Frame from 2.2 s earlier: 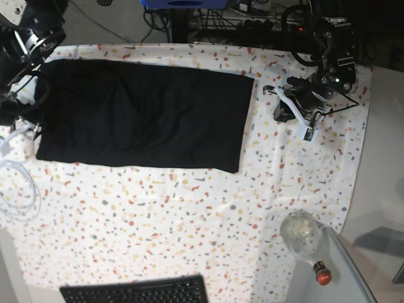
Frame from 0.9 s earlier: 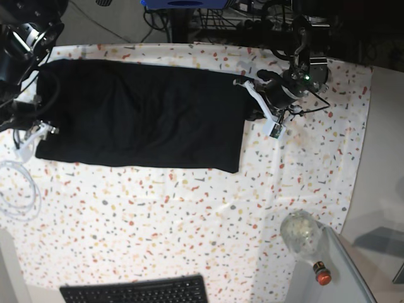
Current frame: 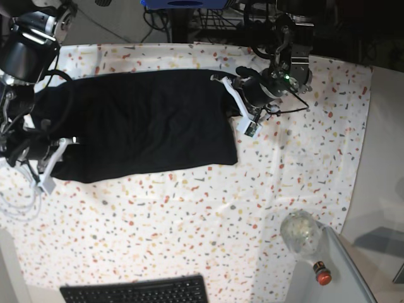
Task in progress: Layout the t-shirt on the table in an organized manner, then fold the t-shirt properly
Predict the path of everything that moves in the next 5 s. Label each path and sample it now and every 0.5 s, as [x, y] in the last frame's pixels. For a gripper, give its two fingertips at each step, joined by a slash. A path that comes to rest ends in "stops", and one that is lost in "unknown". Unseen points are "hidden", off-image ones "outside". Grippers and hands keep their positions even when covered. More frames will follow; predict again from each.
black t-shirt: [140, 123] [154, 123] [168, 123] [177, 122] stops
robot's left gripper: [222, 113]/[222, 113] [225, 117]/[225, 117] [225, 116]/[225, 116] [226, 118]/[226, 118] [227, 118]/[226, 118] [236, 126]/[236, 126] [249, 117]/[249, 116] [250, 121]/[250, 120] [329, 117]/[329, 117] [349, 103]/[349, 103] [346, 102]/[345, 102]
robot's right gripper: [77, 154]/[76, 154] [117, 151]/[116, 151] [156, 144]/[154, 145] [185, 141]/[184, 141] [189, 148]/[188, 148] [195, 147]/[183, 149] [208, 138]/[190, 143] [222, 140]/[203, 147] [244, 154]/[225, 169] [205, 151]/[184, 160] [193, 156]/[171, 162]

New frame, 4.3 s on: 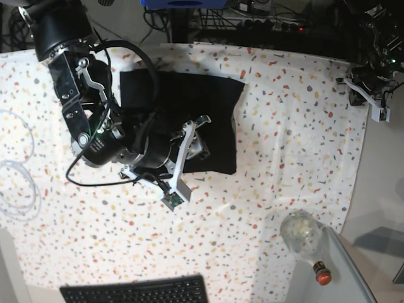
robot's left gripper: [352, 103]/[352, 103] [346, 102]/[346, 102] [346, 103]/[346, 103] [346, 102]/[346, 102] [329, 106]/[329, 106] stops
robot's right gripper: [206, 157]/[185, 169] [198, 153]/[177, 160] [187, 151]/[166, 156] [179, 155]/[177, 155] [214, 172]/[212, 173] [218, 172]/[216, 172] [209, 144]/[187, 151] [200, 116]/[178, 122] [187, 116]/[175, 118] [216, 99]/[215, 99] [229, 98]/[228, 98]

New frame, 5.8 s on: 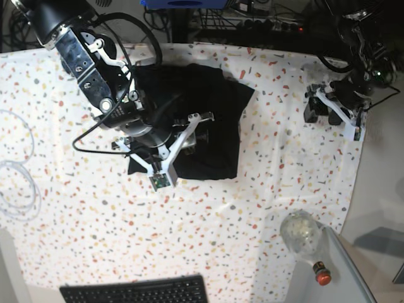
black t-shirt: [187, 122] [187, 122] [186, 122] [186, 121] [179, 122] [178, 125] [177, 119] [167, 122] [165, 127] [165, 130] [165, 131]
robot's left gripper: [328, 121]/[307, 119] [278, 135]/[248, 128] [250, 142]/[221, 136] [232, 139]/[205, 135] [213, 138]/[191, 133] [209, 140]/[207, 138] [188, 150]/[187, 147] [163, 150]/[162, 146] [161, 152]/[161, 148] [158, 186]/[158, 157] [193, 207]/[192, 204]
robot's right gripper: [192, 155]/[174, 159] [173, 152]/[155, 155] [159, 151]/[141, 153] [159, 153]/[142, 156] [154, 153]/[136, 156] [98, 168]/[81, 165] [61, 156]/[47, 150] [47, 140]/[34, 133] [47, 141]/[34, 133] [48, 141]/[35, 133] [93, 142]/[91, 142]

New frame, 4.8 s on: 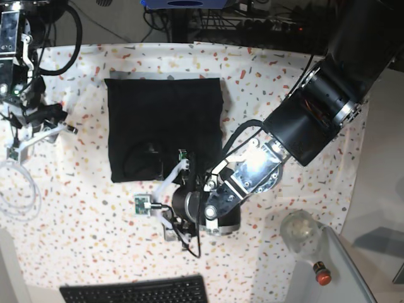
robot's left gripper: [165, 214]/[164, 182] [255, 156]/[255, 156] [282, 163]/[267, 150] [244, 188]/[221, 156] [218, 178]/[198, 155] [212, 159]/[198, 139] [191, 164]/[190, 163] [187, 176]/[186, 175] [195, 165]/[194, 164] [198, 159]/[198, 158] [198, 162]/[197, 161]
robot's right gripper: [55, 143]/[41, 136] [121, 142]/[121, 142] [123, 149]/[122, 149] [122, 146]/[122, 146] [122, 146]/[122, 146] [122, 140]/[122, 140] [122, 142]/[122, 142] [122, 142]/[122, 142] [107, 172]/[96, 172] [128, 174]/[115, 175] [122, 173]/[110, 173]

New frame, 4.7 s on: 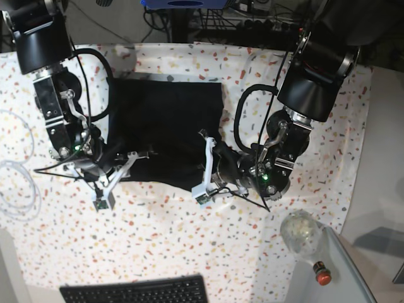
robot's left gripper: [199, 161]/[198, 160] [198, 162]/[197, 161] [197, 162]/[197, 161] [198, 162]/[197, 161] [197, 162]/[197, 161] [197, 163]/[196, 162] [192, 170]/[192, 169] [189, 193]/[166, 161] [183, 125]/[183, 125] [196, 109]/[196, 109] [245, 73]/[245, 72]
robot's right gripper: [126, 177]/[114, 178] [115, 174]/[115, 175] [109, 185]/[93, 182] [112, 181]/[92, 178] [115, 173]/[96, 171] [109, 172]/[109, 172] [93, 162]/[93, 162] [91, 163]/[91, 162] [122, 121]/[121, 121] [125, 101]/[125, 101] [60, 68]/[60, 68]

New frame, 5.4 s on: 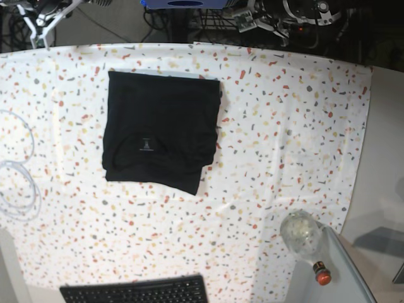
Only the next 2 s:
robot's left gripper: [235, 3]/[235, 3] outside outside [234, 1]/[234, 1] [236, 4]/[236, 3]
robot's right gripper: [69, 15]/[69, 15] outside outside outside [142, 9]/[142, 9]

